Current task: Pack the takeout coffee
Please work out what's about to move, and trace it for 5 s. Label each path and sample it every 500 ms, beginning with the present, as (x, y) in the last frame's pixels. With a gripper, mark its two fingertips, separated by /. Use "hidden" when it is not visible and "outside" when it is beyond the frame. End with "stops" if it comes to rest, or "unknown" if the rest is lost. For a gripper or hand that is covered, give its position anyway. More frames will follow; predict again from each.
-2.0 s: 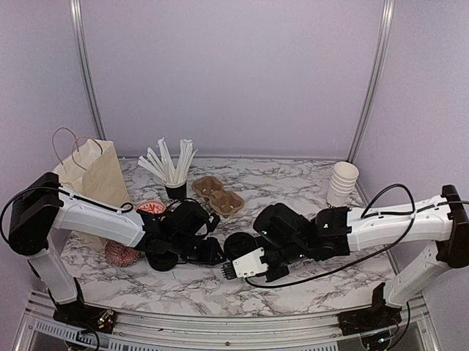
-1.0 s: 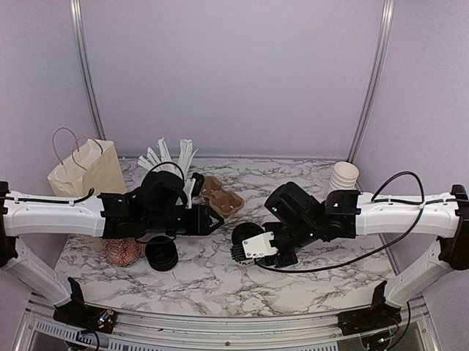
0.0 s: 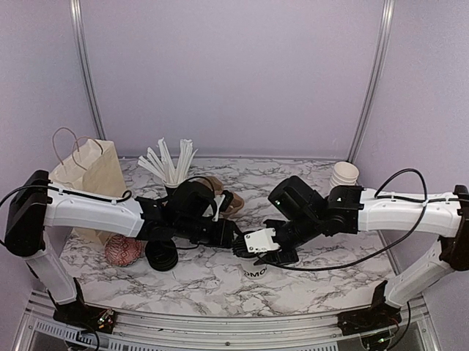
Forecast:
white coffee cup with black lid: (254, 258) (253, 264) (253, 264) (253, 264) (256, 252) (272, 194) (277, 179) stops
robot's left gripper: (233, 239)/(245, 240) (235, 236)/(246, 237) (207, 213)/(221, 212) (206, 214)/(220, 213) (206, 215)/(220, 214) (211, 219)/(224, 220) (213, 225)/(226, 227) (215, 226)/(228, 229) (219, 216)/(233, 221) (220, 205)/(233, 213) (224, 209)/(236, 216)
robot's right gripper: (256, 263)/(252, 250) (262, 257)/(256, 230) (260, 271)/(252, 242) (258, 272)/(250, 245) (258, 251)/(255, 229) (274, 177)/(282, 163) (274, 175)/(284, 165) (275, 172)/(290, 162) (285, 157)/(303, 144) (321, 161)/(332, 152) (337, 174)/(345, 169)

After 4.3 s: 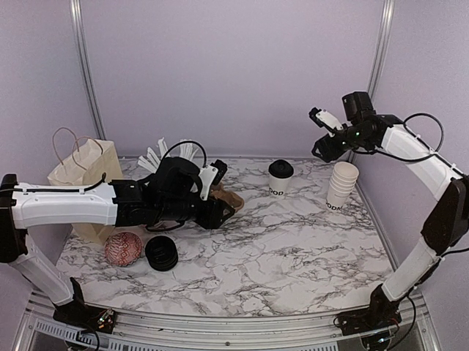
white paper cup: (343, 180) (343, 180) (343, 180) (343, 180) (344, 179) (346, 174) (347, 169) (346, 163) (347, 150) (305, 174) (262, 228)
robot's left gripper: (219, 205)/(234, 212) (223, 209)/(235, 216) (224, 210)/(236, 217) (224, 211)/(236, 218) (225, 214)/(237, 220) (227, 216)/(239, 223) (228, 218)/(239, 224) (228, 218)/(240, 225) (226, 217)/(238, 223) (189, 219)/(204, 227) (162, 240)/(177, 242)
robot's right gripper: (313, 153)/(326, 143) (336, 171)/(344, 165) (336, 179)/(341, 175) (337, 179)/(340, 177) (339, 177)/(339, 177) (340, 169)/(341, 169) (342, 165)/(342, 165) (343, 160)/(343, 160) (346, 145)/(346, 145) (309, 160)/(309, 160) (259, 246)/(259, 246)

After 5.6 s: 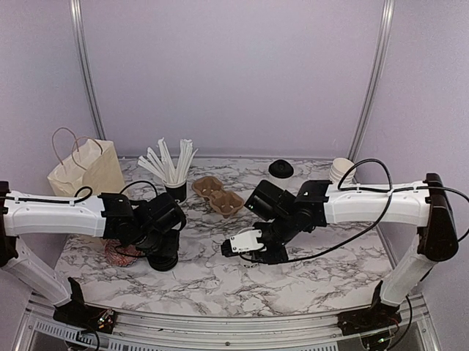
black plastic lid: (161, 249) (161, 249) (161, 249) (162, 248) (165, 235) (201, 200) (232, 176) (242, 169) (246, 169) (248, 166) (263, 199)
robot's left gripper: (162, 245)/(177, 247) (168, 248)/(179, 249) (171, 248)/(178, 249) (173, 250)/(177, 250) (172, 243)/(175, 243) (216, 192)/(218, 192) (249, 179)/(250, 180) (251, 173)/(252, 174) (252, 173)/(254, 174) (230, 184)/(238, 192) (198, 201)/(210, 207)
robot's right gripper: (253, 261)/(252, 256) (257, 244)/(255, 226) (260, 241)/(258, 223) (261, 241)/(260, 223) (262, 240)/(260, 222) (277, 160)/(290, 142) (257, 162)/(253, 160) (257, 166)/(246, 169) (256, 168)/(244, 171) (253, 170)/(246, 167) (270, 209)/(268, 190)

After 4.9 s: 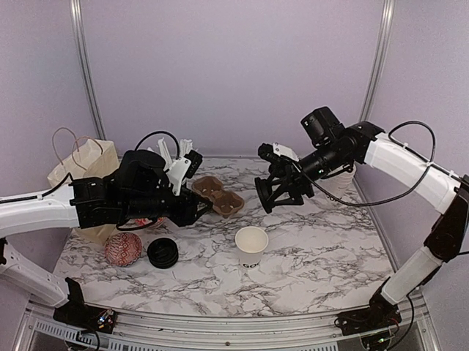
black plastic lid: (263, 195) (260, 224) (254, 225) (256, 229) (254, 234) (254, 235) (251, 239) stops
robot's left gripper: (200, 198)/(212, 205) (197, 204)/(209, 210) (196, 204)/(208, 209) (194, 206)/(206, 211) (193, 208)/(205, 214) (192, 209)/(205, 215) (191, 213)/(204, 218) (210, 231)/(222, 231) (225, 237)/(237, 235) (233, 232)/(244, 231) (237, 232)/(244, 231)
robot's right gripper: (268, 203)/(267, 185) (267, 232)/(262, 211) (260, 234)/(255, 214) (262, 237)/(257, 217) (260, 241)/(255, 222) (259, 243)/(254, 223) (257, 246)/(251, 219) (272, 216)/(275, 199) (270, 227)/(273, 220) (265, 229)/(268, 225) (261, 230)/(263, 228)

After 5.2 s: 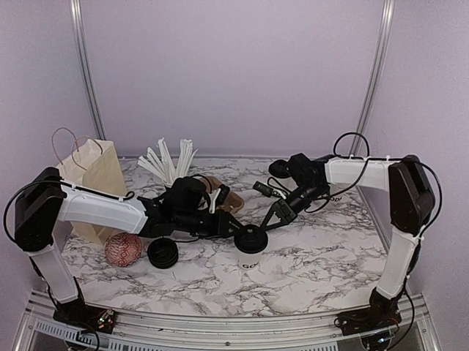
white paper cup: (250, 249) (250, 248) (251, 248) (251, 248) (250, 248) (249, 247) (248, 245) (247, 244) (246, 242) stops
black plastic lid: (251, 239) (251, 238) (251, 238) (251, 238) (251, 237) (250, 237) (249, 236) (248, 235) (246, 233) stops
robot's left gripper: (238, 233)/(244, 232) (235, 233)/(242, 233) (227, 226)/(238, 226) (234, 219)/(247, 220) (240, 230)/(249, 231) (240, 231)/(246, 231) (237, 228)/(244, 228) (226, 221)/(242, 220) (231, 229)/(243, 229) (232, 229)/(243, 228) (228, 222)/(246, 222)
robot's right gripper: (262, 231)/(263, 229) (259, 230)/(262, 228) (267, 216)/(271, 210) (272, 238)/(276, 233) (268, 243)/(270, 241) (266, 243)/(269, 243) (265, 240)/(267, 239) (265, 236)/(270, 229) (257, 247)/(263, 236) (256, 248)/(265, 238) (263, 224)/(269, 209)

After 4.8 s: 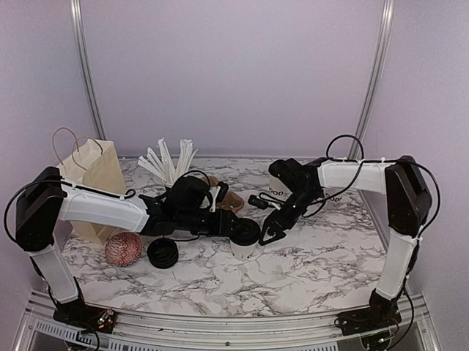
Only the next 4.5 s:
white paper cup: (244, 241) (244, 241) (244, 241) (244, 241) (244, 241) (246, 239) (274, 213) (304, 187) (310, 183) (307, 187)
black plastic lid: (245, 231) (244, 231) (244, 231) (244, 231) (244, 232) (246, 229) (276, 203) (307, 177) (312, 173) (309, 177)
robot's left gripper: (231, 228)/(244, 227) (222, 188)/(244, 192) (173, 140)/(204, 149) (174, 151)/(203, 163) (174, 151)/(203, 163) (175, 152)/(204, 164) (176, 151)/(204, 163) (179, 151)/(206, 164) (180, 152)/(207, 166) (182, 153)/(208, 167)
robot's right gripper: (260, 244)/(269, 234) (267, 213)/(270, 190) (248, 232)/(245, 208) (243, 237)/(240, 213) (244, 241)/(241, 219) (244, 240)/(243, 219) (276, 202)/(281, 185) (308, 178)/(318, 167) (307, 177)/(318, 169) (303, 179)/(317, 170)

